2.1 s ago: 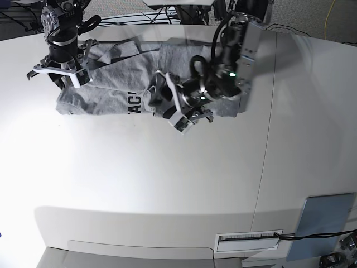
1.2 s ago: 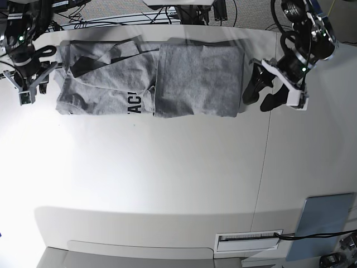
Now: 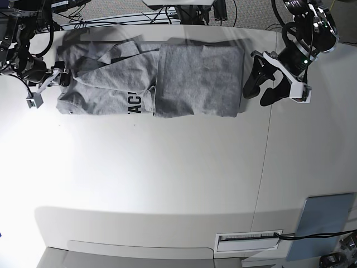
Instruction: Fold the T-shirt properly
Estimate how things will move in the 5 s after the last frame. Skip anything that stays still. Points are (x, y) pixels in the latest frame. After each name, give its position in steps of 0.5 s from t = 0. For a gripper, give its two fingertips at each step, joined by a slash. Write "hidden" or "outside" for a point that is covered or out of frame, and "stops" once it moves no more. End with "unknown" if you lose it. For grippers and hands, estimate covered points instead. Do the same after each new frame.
grey T-shirt with black lettering: (152, 79) (152, 79) (152, 79) (157, 79) (172, 80) (185, 82) (191, 80) (197, 77) (200, 75) stops
robot's left gripper: (262, 105)/(247, 98) (262, 105)/(247, 98) (264, 103)/(248, 96) (266, 101)/(249, 95) (265, 99)/(249, 92) (268, 85)/(252, 78) (268, 80)/(252, 74) (268, 80)/(252, 74) (268, 80)/(252, 74) (262, 83)/(250, 79) (231, 78)/(227, 75)
robot's right gripper: (73, 76)/(60, 77) (75, 72)/(66, 72) (71, 72)/(69, 73) (79, 92)/(77, 93) (146, 91)/(145, 92) (208, 82)/(206, 84) (229, 70)/(228, 72) (247, 65)/(246, 67) (254, 62)/(247, 76) (226, 87)/(218, 96) (153, 110)/(150, 112)

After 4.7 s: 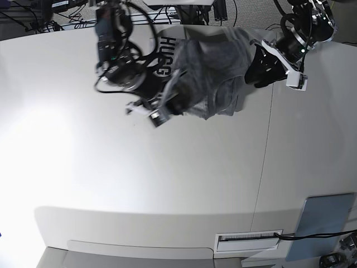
grey T-shirt with black lettering: (199, 74) (199, 74) (199, 74) (209, 83) (189, 83) (176, 83) (173, 83) stops
robot's left gripper: (257, 87)/(248, 84) (223, 68)/(219, 66) (228, 61)/(224, 59) (245, 89)/(241, 87) (213, 106)/(209, 104) (182, 104)/(179, 101) (183, 104)/(180, 101) (184, 103)/(181, 100) stops
robot's right gripper: (187, 102)/(181, 106) (146, 110)/(144, 111) (160, 116)/(160, 116) (143, 95)/(143, 95) (148, 66)/(148, 66) (147, 47)/(147, 48) (102, 78)/(95, 81) (132, 92)/(119, 100) (139, 94)/(134, 98) (128, 99)/(126, 100) (142, 95)/(131, 103)

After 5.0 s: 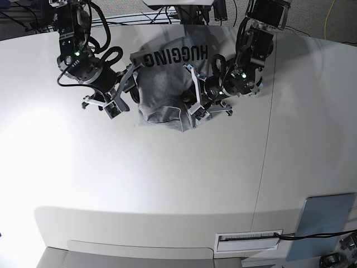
robot's right gripper: (142, 95)/(131, 103) (145, 93)/(136, 98) (150, 93)/(140, 101) (156, 103)/(146, 112) (144, 114)/(134, 122) (133, 83)/(123, 91) (152, 87)/(143, 96) (147, 128)/(135, 136) (137, 136)/(124, 143) (160, 109)/(149, 117) (142, 100)/(131, 107)

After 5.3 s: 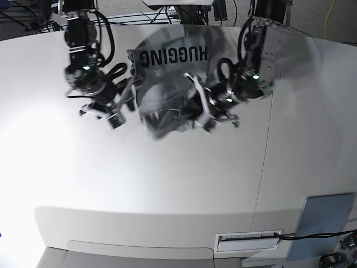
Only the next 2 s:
robot's left gripper: (187, 118)/(183, 115) (244, 107)/(240, 106) (282, 40)/(278, 39) outside outside
robot's right gripper: (134, 103)/(123, 109) (77, 77)/(66, 80) (59, 9)/(49, 11) outside outside

